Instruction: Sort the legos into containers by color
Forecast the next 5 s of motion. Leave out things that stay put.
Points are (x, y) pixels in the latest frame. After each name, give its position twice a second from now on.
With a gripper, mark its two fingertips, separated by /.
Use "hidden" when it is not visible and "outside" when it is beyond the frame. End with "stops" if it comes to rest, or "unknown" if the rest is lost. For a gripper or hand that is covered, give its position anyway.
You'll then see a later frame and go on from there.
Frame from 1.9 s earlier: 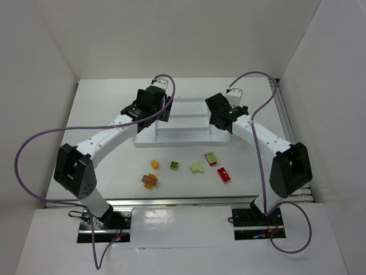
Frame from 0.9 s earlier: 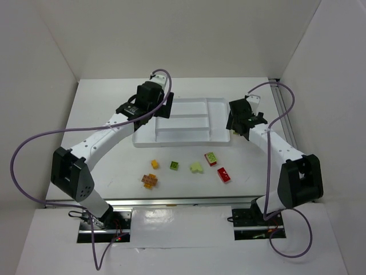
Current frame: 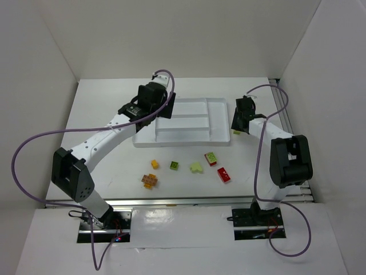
yellow rounded lego: hidden (235, 107) (224, 95) (214, 97) (209, 101) (206, 103) (204, 105) (207, 100) (205, 93) (189, 100) (188, 105)
olive green curved lego: (236, 132) (232, 115) (214, 98) (201, 101) (196, 105) (195, 108) (193, 110) (184, 110) (160, 101) (147, 105) (150, 111)
light green square lego: hidden (233, 111) (218, 99) (206, 101) (201, 105) (199, 107) (197, 109) (189, 108) (165, 99) (152, 103) (154, 108)
robot's left gripper: (148, 104)/(167, 108) (153, 99)/(172, 103) (163, 92)/(175, 94) (186, 103)/(190, 107) (193, 103)/(196, 107) (196, 105)/(196, 105) (192, 106)/(192, 107) (182, 106)/(183, 107) (156, 97)/(159, 96) (142, 101)/(146, 100) (145, 108)/(149, 107)
robot's right gripper: (236, 127)/(243, 128) (234, 118)/(241, 119) (222, 96)/(227, 97) (214, 100)/(215, 100) (209, 104)/(210, 104) (207, 106)/(208, 105) (206, 107)/(207, 107) (208, 103)/(209, 103) (205, 92)/(210, 94) (188, 107)/(194, 107) (184, 106)/(197, 107)

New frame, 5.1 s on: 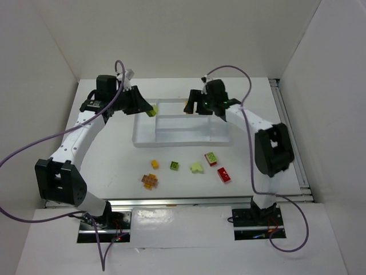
olive green curved lego: (150, 112) (164, 114) (165, 116) (165, 115) (165, 116) (166, 116) (163, 112) (147, 113) (144, 113) (145, 109) (145, 117)
light green square lego: (154, 109) (168, 112) (170, 114) (170, 113) (170, 113) (174, 113) hidden hidden hidden (214, 112) (214, 112)
robot's left gripper: (147, 109)/(151, 108) (162, 110)/(164, 111) (164, 111)/(166, 112) (164, 110)/(166, 111) (164, 110)/(166, 111) (165, 111)/(166, 112) (160, 108)/(163, 108) (142, 110)/(147, 109) (140, 111)/(145, 111) (140, 107)/(146, 107) (135, 109)/(151, 106)
robot's right gripper: (185, 110)/(197, 110) (181, 110)/(185, 106) (172, 113)/(176, 108) (169, 117)/(169, 115) (168, 115)/(168, 113) (172, 114)/(173, 113) (193, 99)/(199, 101) (213, 112)/(220, 113) (213, 111)/(224, 113) (217, 109)/(230, 112) (222, 115)/(237, 118)

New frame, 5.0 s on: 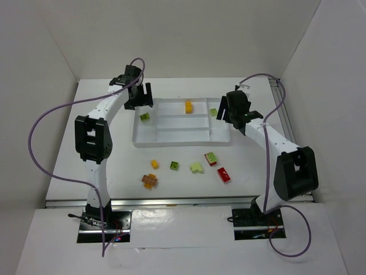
red sloped lego: (210, 160) (210, 160) (210, 160) (209, 157) (197, 130) (189, 128) (185, 128) (186, 127) (179, 116) (170, 121) (168, 122)
light green rectangular lego: (211, 157) (211, 157) (211, 157) (210, 154) (201, 130) (195, 128) (192, 128) (194, 127) (212, 115) (218, 121) hidden
robot's left gripper: (135, 109)/(151, 106) (147, 110)/(164, 110) (150, 112)/(166, 113) (152, 112)/(167, 113) (165, 104)/(175, 108) (180, 118)/(182, 124) (187, 125)/(187, 129) (186, 125)/(186, 127) (176, 114)/(179, 115) (167, 118)/(171, 118) (160, 121)/(173, 121)
robot's right gripper: (221, 114)/(236, 118) (207, 141)/(222, 142) (201, 157)/(214, 155) (206, 157)/(212, 156) (198, 121)/(203, 120) (191, 126)/(193, 125) (190, 126)/(191, 125) (192, 126)/(194, 125) (209, 111)/(214, 112) (214, 117)/(226, 121) (217, 110)/(231, 114)

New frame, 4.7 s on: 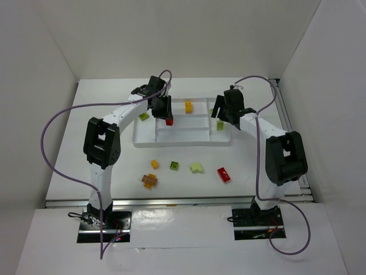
red rectangular lego: (224, 175) (224, 175) (224, 175) (224, 175) (224, 174) (223, 174) (218, 167) (199, 128) (193, 121) stops
robot's left gripper: (165, 119)/(170, 119) (160, 121)/(175, 122) (160, 104)/(176, 105) (158, 104)/(174, 106) (158, 106)/(174, 108) (159, 107)/(174, 108) (159, 108)/(174, 110) (146, 123)/(162, 124) (142, 121)/(159, 121) (143, 117)/(159, 117) (146, 117)/(162, 117)
robot's right gripper: (214, 114)/(227, 118) (218, 111)/(233, 115) (211, 156)/(227, 159) (212, 172)/(226, 174) (212, 166)/(226, 169) (214, 172)/(230, 174) (217, 170)/(224, 171) (193, 126)/(200, 126) (188, 119)/(200, 119) (197, 143)/(212, 141) (186, 167)/(202, 161)

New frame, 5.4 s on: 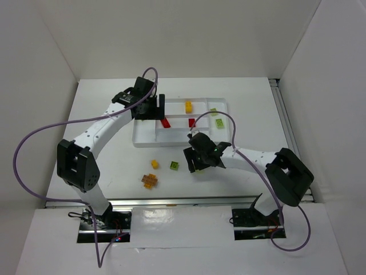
pale green lego piece: (198, 168) hidden hidden hidden hidden hidden hidden hidden (191, 136) (187, 130) (186, 128)
pale green lego piece: (194, 167) hidden hidden hidden hidden hidden hidden hidden (188, 135) (183, 129) (181, 127)
robot's left gripper: (147, 118)/(164, 118) (159, 117)/(174, 118) (184, 126)/(192, 130) (185, 146)/(192, 148) (190, 146)/(195, 148) (185, 139)/(191, 139) (194, 144)/(199, 143) (198, 147)/(200, 146) (192, 138)/(194, 137) (181, 128)/(182, 127) (181, 127)/(182, 127)
robot's right gripper: (190, 169)/(201, 165) (191, 160)/(199, 157) (192, 150)/(200, 146) (194, 149)/(202, 145) (194, 148)/(202, 144) (194, 147)/(203, 144) (194, 148)/(202, 144) (194, 148)/(202, 144) (190, 144)/(206, 138) (199, 128)/(207, 126) (189, 133)/(193, 131)

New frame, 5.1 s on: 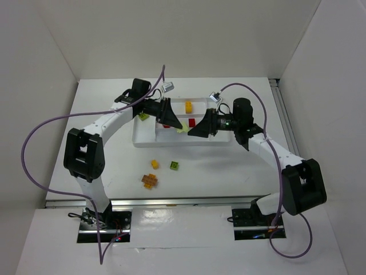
pale green lego piece: (186, 128) (185, 129) (186, 129) (191, 128) (201, 131) (211, 134) (216, 135) stops
pale green lego piece: (181, 127) (181, 128) (181, 129) (184, 128) (188, 125) (193, 123) (205, 121) (216, 123) (213, 129) stops
robot's left gripper: (181, 127)/(182, 127) (182, 128)/(183, 128) (182, 128)/(182, 128) (180, 127)/(180, 127) (179, 122)/(182, 122) (187, 118)/(192, 118) (208, 123)/(212, 123) (212, 119)/(223, 118) (195, 108)/(209, 111) (127, 129)/(146, 125) (120, 128)/(139, 123)
robot's right gripper: (188, 133)/(192, 130) (185, 130)/(188, 129) (184, 128)/(186, 127) (197, 118)/(199, 118) (207, 115)/(213, 116) (212, 123)/(225, 126) (237, 116)/(251, 123) (243, 123)/(256, 130) (228, 130)/(242, 134) (172, 167)/(188, 160) (168, 166)/(183, 161)

